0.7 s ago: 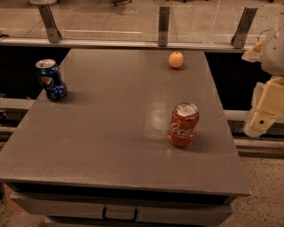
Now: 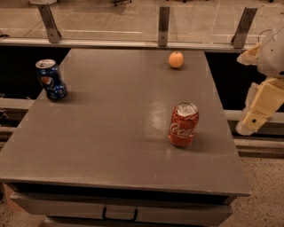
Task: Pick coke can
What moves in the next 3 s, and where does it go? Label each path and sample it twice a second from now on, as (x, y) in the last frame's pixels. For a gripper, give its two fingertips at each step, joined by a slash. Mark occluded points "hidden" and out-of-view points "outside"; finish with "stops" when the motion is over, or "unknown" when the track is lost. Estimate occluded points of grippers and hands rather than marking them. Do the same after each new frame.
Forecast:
red Coca-Cola can: (183, 125) (183, 125) (183, 125) (183, 125) (182, 124) (182, 115) (182, 95)
robot gripper: (240, 130)/(238, 60) (222, 136)/(219, 71) (204, 141)/(201, 82) (188, 142)/(185, 94) (177, 134)/(176, 108) (175, 122)/(176, 105) (175, 102)/(178, 84)

